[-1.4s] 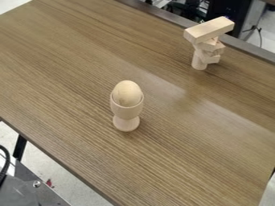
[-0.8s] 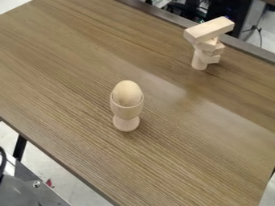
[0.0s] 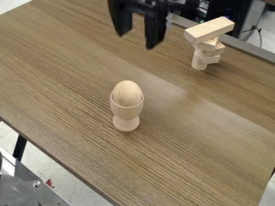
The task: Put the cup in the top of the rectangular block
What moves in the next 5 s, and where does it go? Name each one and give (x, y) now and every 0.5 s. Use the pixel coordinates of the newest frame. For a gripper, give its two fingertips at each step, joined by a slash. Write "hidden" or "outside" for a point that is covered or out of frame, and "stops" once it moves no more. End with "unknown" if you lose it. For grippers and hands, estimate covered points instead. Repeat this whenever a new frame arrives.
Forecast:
wooden egg cup: (127, 111) (127, 111) (127, 111) (127, 111) (127, 111) (127, 108) (141, 79) (177, 40) (200, 21) (211, 9) (214, 7)
wooden egg: (127, 96) (127, 96) (127, 96) (127, 96) (127, 96) (127, 92) (142, 63) (178, 22) (196, 9) hidden hidden
black robot gripper: (123, 34)/(151, 47) (118, 61)/(145, 76) (115, 78)/(141, 96) (116, 82)/(140, 102) (114, 87)/(137, 108) (114, 85)/(136, 105) (127, 57)/(152, 74) (162, 20)/(189, 32) (180, 8)/(207, 18) outside outside

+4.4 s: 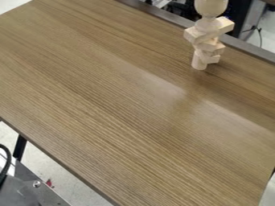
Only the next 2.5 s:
wooden egg cup: (210, 9) (214, 7) (215, 7) (216, 6) (216, 8) (217, 9)

